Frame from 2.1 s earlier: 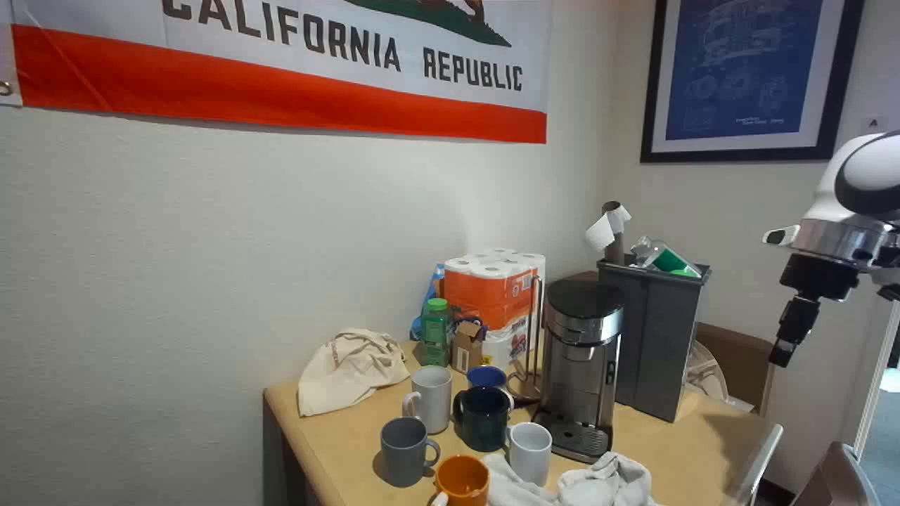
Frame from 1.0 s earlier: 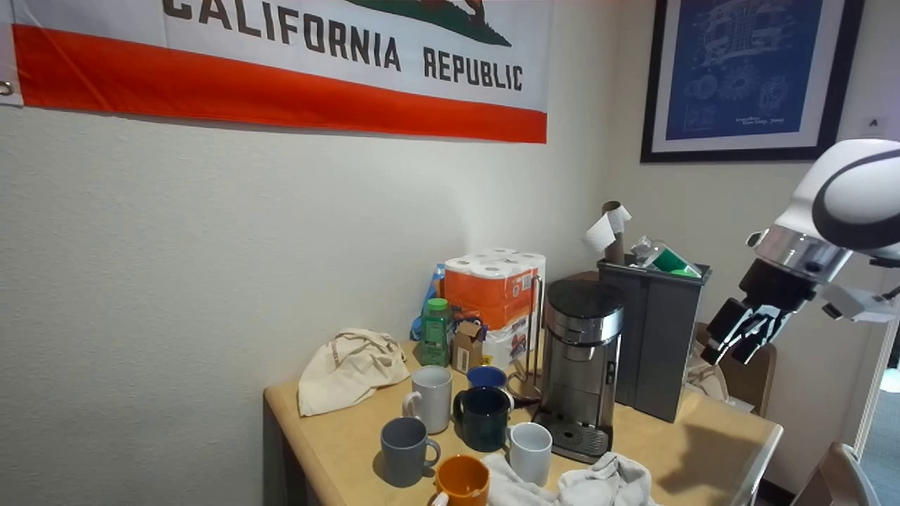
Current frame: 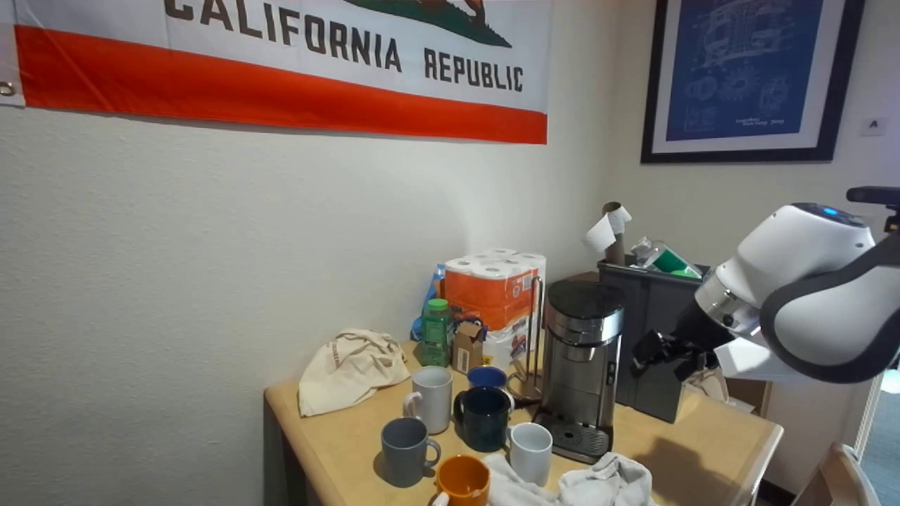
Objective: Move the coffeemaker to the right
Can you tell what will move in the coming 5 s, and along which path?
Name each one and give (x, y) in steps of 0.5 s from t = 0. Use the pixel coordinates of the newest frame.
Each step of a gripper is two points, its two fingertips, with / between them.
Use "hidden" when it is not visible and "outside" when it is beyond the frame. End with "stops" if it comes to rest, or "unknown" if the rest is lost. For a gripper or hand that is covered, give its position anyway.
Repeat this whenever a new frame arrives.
gripper: (678, 376)/(637, 373) (683, 377)/(637, 372) (669, 383)/(621, 376) (669, 400)/(617, 394) (674, 418)/(623, 418) (663, 417)/(614, 419) (661, 410)/(612, 412) (653, 399)/(604, 401) (649, 391)/(602, 395) stops

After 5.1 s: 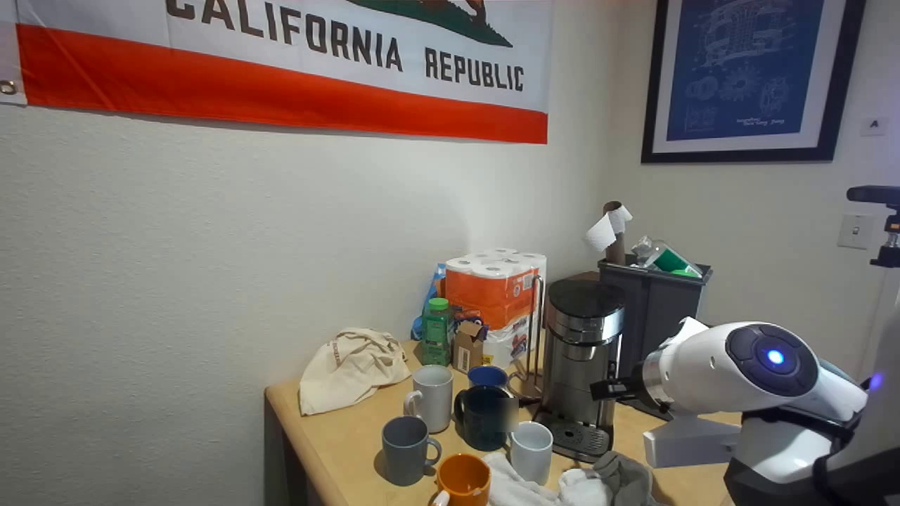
gripper: (649, 391)/(601, 394) (649, 391)/(601, 394) (650, 393)/(602, 395) (654, 400)/(607, 404) (635, 393)/(598, 396) (610, 386)/(600, 388) (601, 386)/(600, 386) (604, 384)/(603, 384) stops

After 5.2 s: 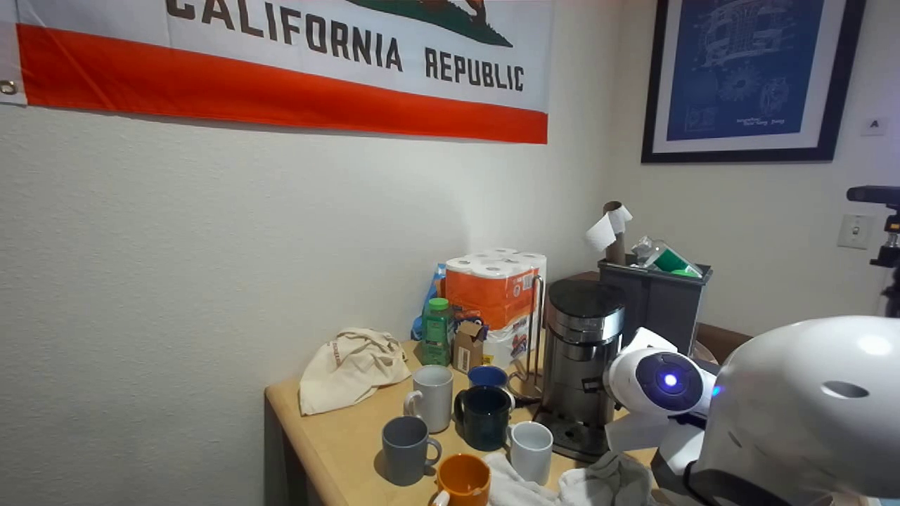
gripper: (608, 383)/(608, 383) (609, 383)/(608, 384) (613, 382)/(613, 382) (616, 382)/(616, 382) (613, 388)/(613, 389) (612, 394)/(612, 394) (626, 388)/(626, 388) (640, 373)/(640, 374) (639, 366)/(638, 367) (627, 334)/(615, 344) (630, 318)/(613, 333)

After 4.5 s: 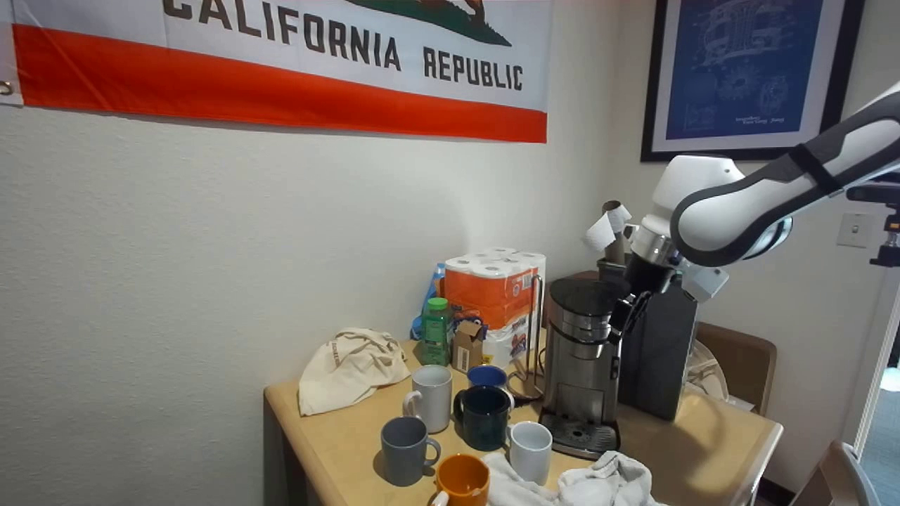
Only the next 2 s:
gripper: (626, 332)/(614, 343) (631, 317)/(614, 333) (634, 305)/(618, 322) (645, 296)/(630, 316) (664, 299)/(651, 319)

